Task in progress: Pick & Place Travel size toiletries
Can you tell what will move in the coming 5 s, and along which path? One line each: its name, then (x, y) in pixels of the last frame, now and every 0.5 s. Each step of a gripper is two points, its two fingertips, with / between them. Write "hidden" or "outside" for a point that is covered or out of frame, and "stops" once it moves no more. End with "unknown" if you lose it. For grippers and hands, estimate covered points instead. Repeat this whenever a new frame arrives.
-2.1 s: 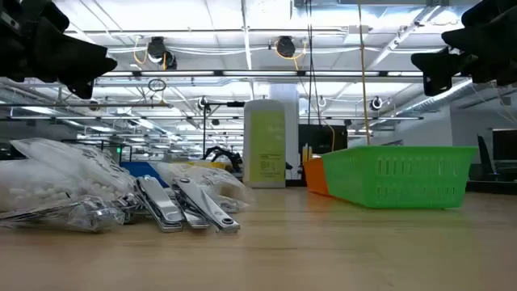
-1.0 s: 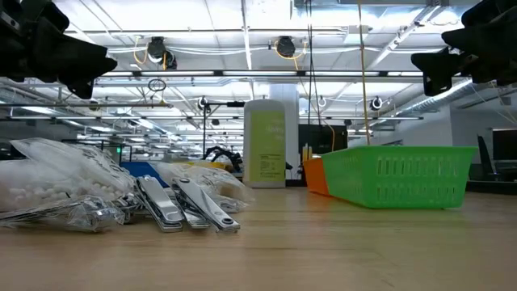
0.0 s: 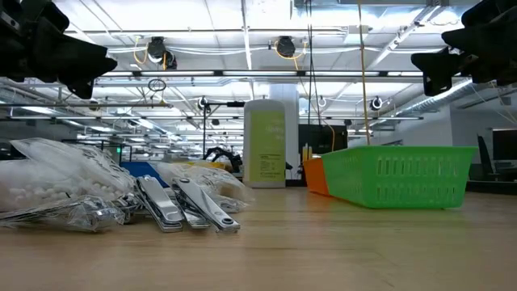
robot's left gripper: (117, 61)/(108, 51) (117, 62)/(108, 52) (117, 61)/(108, 51) (117, 61)/(108, 51) (117, 61)/(108, 51) (117, 61)/(108, 51) (119, 54)/(110, 43) (127, 102)/(124, 92) (113, 164)/(106, 164) (109, 187)/(98, 186) (107, 183)/(106, 183)

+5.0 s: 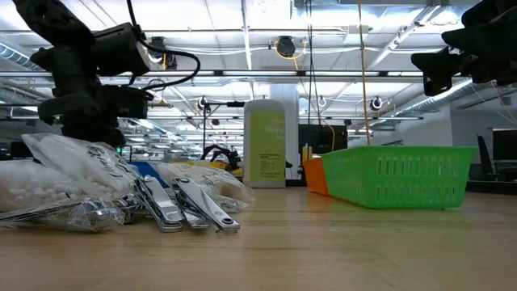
wrapped round soap: hidden (135, 168) hidden hidden (128, 183) (129, 183) (135, 159) (154, 113) (161, 107) (154, 130) (147, 154)
robot's left gripper: (107, 183)/(106, 183) (124, 150)/(124, 149) (116, 158)/(114, 155) (84, 180)/(85, 175) (79, 197)/(77, 195) (72, 195)/(72, 195) (110, 150)/(110, 150) (154, 80)/(154, 80) (146, 85)/(146, 85) (159, 125)/(159, 125) (155, 137)/(157, 137)

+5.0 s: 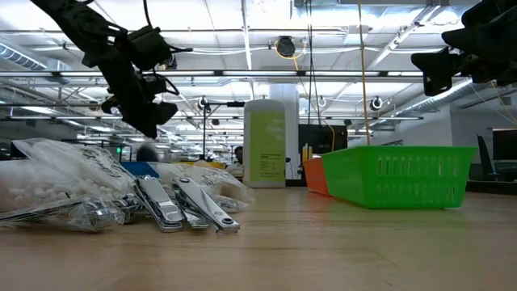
wrapped round soap: hidden hidden hidden hidden hidden hidden hidden (155, 167) (170, 128) (152, 118) (152, 152)
robot's left gripper: (155, 137)/(157, 137) (161, 132)/(172, 134) (168, 127)/(173, 118) (150, 155)/(149, 156) (141, 183)/(138, 190) (140, 183)/(137, 188) (138, 186)/(138, 186) (153, 159)/(153, 159) (167, 116)/(167, 116) (153, 110)/(153, 110) (147, 146)/(147, 147)

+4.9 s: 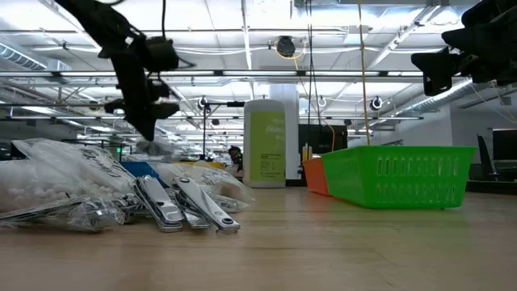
wrapped round soap: (155, 148) (141, 167) hidden hidden hidden hidden hidden hidden hidden hidden hidden
robot's left gripper: (151, 141)/(152, 141) (137, 160)/(138, 160) (139, 162)/(145, 162) (142, 161)/(158, 162) (147, 154)/(162, 154) (141, 144)/(157, 145) (150, 175)/(164, 176) (154, 141)/(166, 140) (183, 124)/(190, 114) (193, 155)/(189, 156) (194, 194)/(190, 195)

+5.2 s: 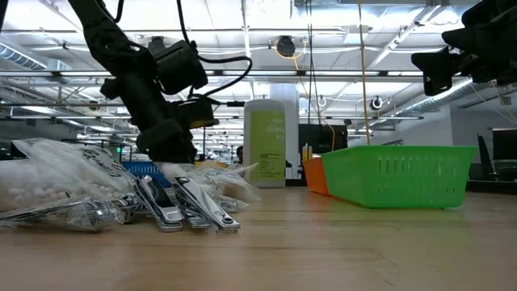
wrapped round soap: (221, 175) (222, 163) (222, 132) (186, 117) (164, 124) (159, 138) (159, 148) (156, 153) (158, 154) hidden hidden
robot's left gripper: (193, 199)/(189, 200) (192, 199)/(192, 199) (202, 138)/(202, 138) (168, 109)/(168, 109) (146, 134)/(146, 134) (148, 134)/(148, 134) (149, 151)/(149, 151) (141, 155)/(141, 155) (144, 159)/(144, 159) (143, 171)/(143, 171) (141, 168)/(145, 169)

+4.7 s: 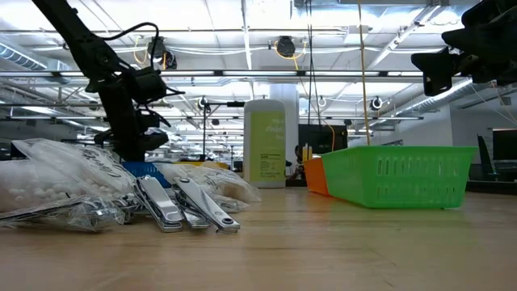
wrapped green and white toothbrush: hidden hidden hidden hidden hidden hidden hidden hidden hidden (144, 97) (187, 108)
robot's left gripper: (142, 171)/(143, 171) (142, 160)/(149, 160) (156, 115)/(165, 110) (136, 49)/(127, 23) (25, 133)/(23, 122) outside outside outside (26, 182)/(26, 182) (173, 72)/(173, 71) (196, 83)/(196, 83)

